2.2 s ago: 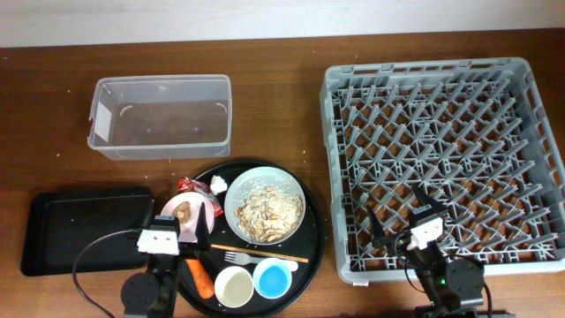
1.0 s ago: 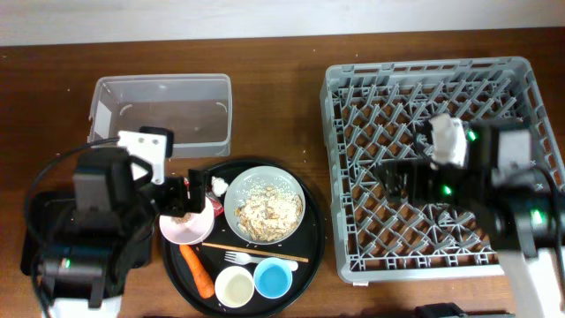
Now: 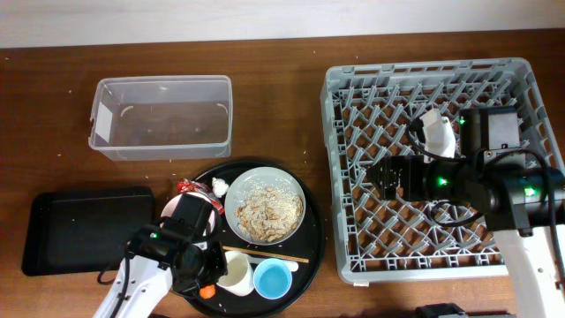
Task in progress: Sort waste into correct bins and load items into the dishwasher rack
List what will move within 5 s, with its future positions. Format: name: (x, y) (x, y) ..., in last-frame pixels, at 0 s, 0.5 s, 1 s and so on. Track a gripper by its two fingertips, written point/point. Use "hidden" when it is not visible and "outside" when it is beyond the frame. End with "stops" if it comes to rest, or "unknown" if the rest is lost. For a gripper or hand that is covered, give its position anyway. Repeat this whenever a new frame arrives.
cream cup: (235, 273) (299, 133) (307, 151) (468, 180) (489, 193) hidden hidden hidden hidden (485, 195) (485, 195)
blue cup: (272, 278) (272, 278) (272, 278) (272, 278) (272, 278) (268, 233) (264, 177) (264, 169) (315, 168) (527, 170) (539, 201)
robot's left gripper: (217, 277)/(217, 277) (278, 136)/(278, 136) (294, 147)/(294, 147) (256, 152)/(275, 144) (246, 158)/(271, 150) (240, 278)/(266, 281) (229, 172)/(229, 172) (251, 166)/(251, 166) (248, 161)/(253, 168) (242, 155)/(250, 163) (238, 154)/(250, 161)
robot's right gripper: (369, 174)/(410, 172) (345, 173)/(367, 150) (317, 178)/(320, 150) (493, 176)/(515, 195) (480, 168)/(506, 196) (405, 160)/(438, 167) (372, 173)/(401, 163) (270, 192)/(273, 165) (281, 186)/(284, 158) (535, 163)/(548, 187) (531, 156)/(545, 194)

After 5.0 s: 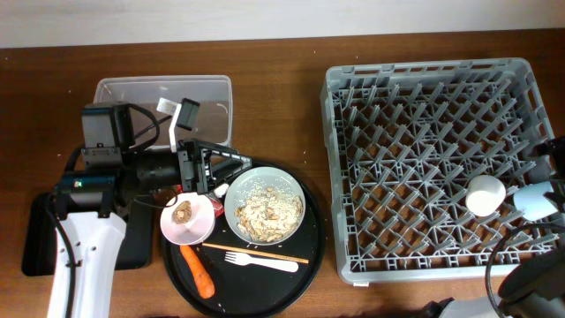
pink bowl: (187, 218) (187, 218) (187, 223) (134, 210) (123, 196) (200, 182) (308, 171) (373, 165) stops
brown food lump: (182, 212) hidden hidden hidden hidden (94, 238) (94, 238) (94, 238) (94, 238) hidden hidden
red wrapper: (200, 195) (200, 195) hidden (200, 197) (200, 197) (200, 197) (200, 197) (200, 197) (202, 198) (196, 166) (187, 131)
robot's left gripper: (238, 154)/(250, 161) (182, 231)/(211, 224) (214, 224)/(214, 224) (111, 197)/(111, 197) (106, 199)/(106, 199) (249, 151)/(249, 151) (379, 155)/(379, 155) (347, 141)/(361, 146) (177, 196)/(223, 188) (174, 165)/(174, 165) (188, 192)/(215, 187)
robot's right gripper: (531, 156)/(545, 194) (384, 146)/(414, 150) (385, 146)/(415, 150) (387, 149)/(418, 153) (387, 152)/(418, 157) (458, 133)/(492, 155) (473, 133)/(507, 161) (471, 137)/(506, 165) (368, 179)/(404, 171) stops

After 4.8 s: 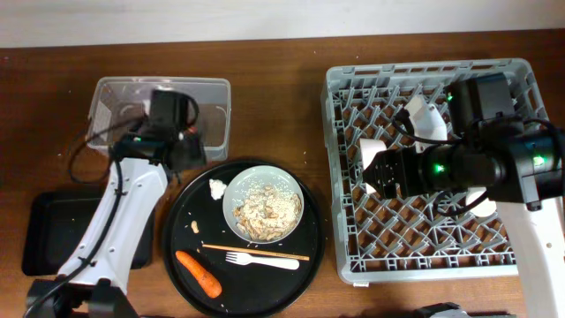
red wrapper: (189, 132) (182, 129) (177, 127) stops
crumpled white tissue: (217, 188) (212, 165) (199, 147) (167, 140) stops
carrot: (200, 274) (200, 274) (200, 274) (200, 274) (197, 277) (140, 234) hidden hidden hidden hidden hidden
white plastic fork: (261, 261) (261, 261) (261, 261) (261, 261) (261, 261) (261, 261) (261, 261) (261, 261) (261, 261) hidden (346, 156)
robot's left gripper: (160, 155)/(193, 147) (211, 190)/(214, 189) (180, 116)/(187, 114) (175, 218)/(210, 210) (204, 295)/(214, 286) (108, 249)/(112, 238) (145, 203)/(188, 198) (113, 216)/(165, 198) stops
robot's right gripper: (365, 176)/(403, 170) (365, 176)/(403, 170) (365, 178)/(404, 172) (356, 187)/(394, 178) (351, 189)/(391, 178) (352, 191)/(391, 181) (345, 196)/(379, 193) (272, 275)/(286, 249) (273, 284)/(282, 261) (280, 267)/(280, 266) (360, 158)/(360, 158)

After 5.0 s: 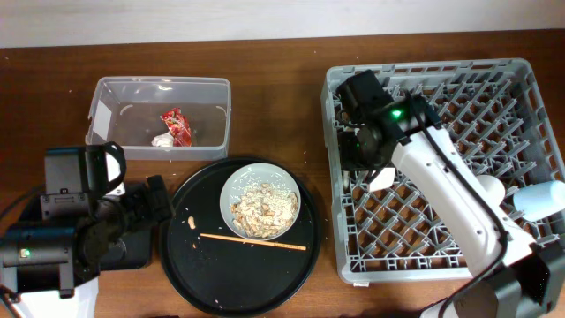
wooden chopstick: (252, 241) (252, 241) (252, 241) (260, 243) (263, 245) (256, 249) (258, 249) (268, 238) (318, 185) (350, 150) (350, 151)
robot's left gripper: (111, 213)/(165, 195) (111, 213)/(165, 194) (111, 213)/(165, 194) (111, 213)/(165, 194) (111, 213)/(165, 194) (111, 213)/(165, 194) (111, 213)/(165, 194) (111, 213)/(165, 195) (111, 213)/(165, 195) (111, 204)/(164, 186) (294, 216)/(302, 219)
robot's right gripper: (362, 159)/(362, 159) (282, 231)/(300, 215) (283, 261)/(293, 239) (285, 257)/(289, 248) (278, 240)/(280, 237) (274, 292)/(279, 274) (271, 271)/(276, 254) (273, 253)/(274, 251) (345, 152)/(353, 151) (310, 138)/(356, 127) (411, 129)/(466, 141)

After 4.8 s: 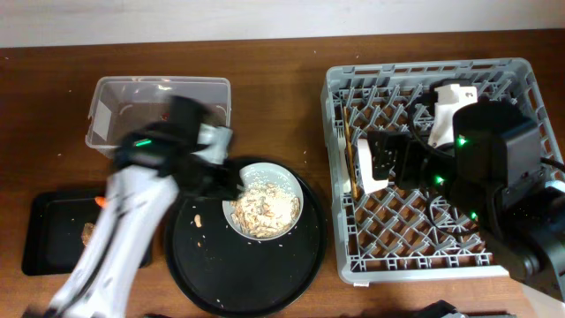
grey plate: (263, 201) (255, 200) (252, 198) (240, 193) (227, 188) (207, 184) (162, 186) (117, 188) (84, 192) (97, 200) (119, 185)
rice and shell scraps: (265, 210) (256, 208) (253, 206) (239, 200) (226, 195) (207, 194) (168, 208) (130, 223) (99, 236) (99, 240) (97, 240)
robot's left gripper: (213, 189)/(240, 189) (294, 222)/(303, 226) (285, 219)/(290, 222) (276, 223)/(276, 223) (270, 217)/(270, 217) (242, 193)/(242, 193) (139, 189)/(139, 189) (129, 169)/(129, 169) (116, 181)/(116, 181) (122, 193)/(122, 193) (131, 189)/(131, 189)
robot's right gripper: (370, 135)/(426, 131) (410, 136)/(464, 150) (407, 137)/(461, 151) (407, 138)/(461, 152) (407, 137)/(461, 151) (407, 138)/(461, 152) (408, 144)/(462, 157) (408, 147)/(462, 160) stops

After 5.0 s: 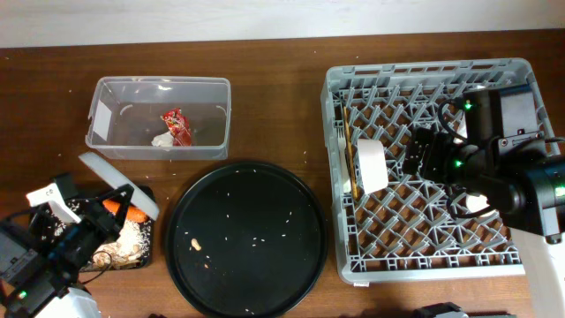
pink bowl: (373, 165) (373, 165) (373, 165) (373, 165) (371, 165) (361, 167) (351, 169) stops
grey plate: (119, 185) (266, 115) (375, 150) (394, 171) (387, 175) (379, 177) (374, 175) (380, 166) stops
robot's left gripper: (131, 189)/(131, 189) (263, 151)/(263, 151) (396, 175)/(396, 175) (397, 172)/(406, 179) (354, 156)/(382, 170) (376, 181)/(394, 195) (400, 211)/(415, 228) (215, 166)/(247, 170) (93, 231)/(149, 208) (93, 278)/(151, 256) (93, 278)/(151, 256)
robot's right gripper: (408, 148)/(462, 162) (434, 124)/(491, 142) (458, 122)/(518, 145) (457, 129)/(517, 151) (457, 129)/(517, 151) (457, 132)/(517, 154) (459, 134)/(520, 157) (442, 136)/(505, 146) (411, 156)/(469, 148) (382, 210)/(429, 180) (370, 217)/(412, 196)

